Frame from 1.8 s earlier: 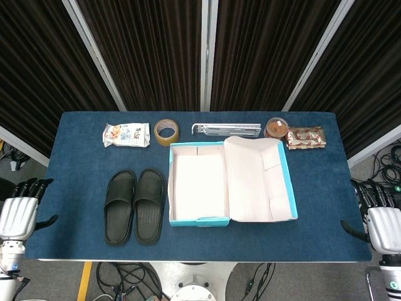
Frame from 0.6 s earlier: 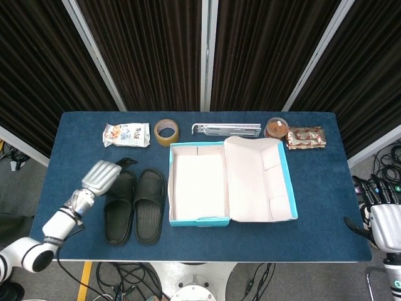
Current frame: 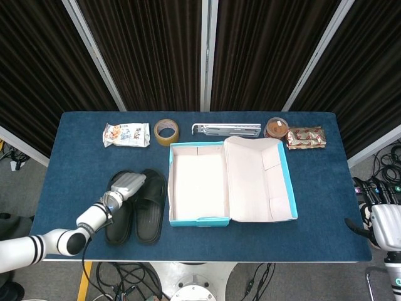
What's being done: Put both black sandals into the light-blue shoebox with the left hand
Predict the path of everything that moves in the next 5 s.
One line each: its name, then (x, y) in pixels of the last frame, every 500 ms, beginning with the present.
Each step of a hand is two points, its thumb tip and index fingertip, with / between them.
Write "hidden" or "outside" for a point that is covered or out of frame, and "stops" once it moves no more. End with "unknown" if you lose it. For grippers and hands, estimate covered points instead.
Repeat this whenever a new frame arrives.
black sandal: (150, 206) (148, 210) (142, 193) (156, 180) (194, 175) (202, 169) (207, 178) (210, 185) stops
left robot hand: (140, 199)/(153, 177) (139, 200)/(154, 181) (132, 185)/(143, 161) (144, 174)/(155, 147) (180, 169)/(192, 141) (189, 167)/(200, 137) (195, 177)/(207, 148) (199, 183)/(210, 156) (202, 186)/(209, 148) (196, 186)/(208, 149) (160, 180)/(173, 140)
right robot hand: (345, 219)/(353, 177) (346, 218)/(354, 177) (347, 218)/(356, 177) (349, 218)/(357, 177) (350, 218)/(358, 175) (356, 221)/(365, 178) (356, 222)/(365, 180) (357, 222)/(366, 180) (357, 223)/(367, 181) (355, 222)/(364, 179) (353, 220)/(362, 177)

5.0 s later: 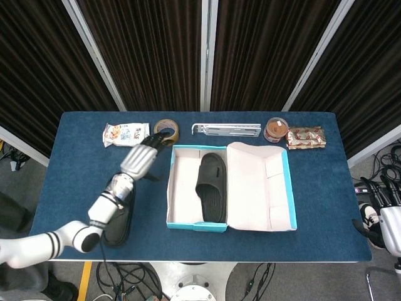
black sandal: (118, 208) (118, 208) (119, 208) (121, 204) (131, 178) (166, 164) (183, 174) (186, 186) (185, 191) stops
left robot hand: (160, 180)/(173, 140) (133, 190)/(145, 159) (112, 198)/(124, 175) (112, 194)/(124, 173) (120, 173)/(125, 147) (154, 163)/(159, 135) (170, 174)/(177, 145) (174, 183)/(182, 156) (174, 189)/(179, 164) (175, 190)/(184, 157) (174, 199)/(188, 164)
right robot hand: (353, 220)/(362, 177) (349, 219)/(356, 177) (346, 218)/(352, 176) (347, 219)/(354, 177) (347, 219)/(354, 176) (350, 219)/(358, 177) (352, 221)/(361, 178) stops

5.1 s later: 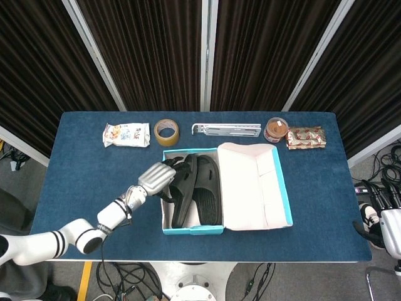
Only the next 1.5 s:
left robot hand: (174, 201)/(189, 166) (174, 198)/(188, 166) (167, 191)/(179, 159) (93, 176)/(92, 144)

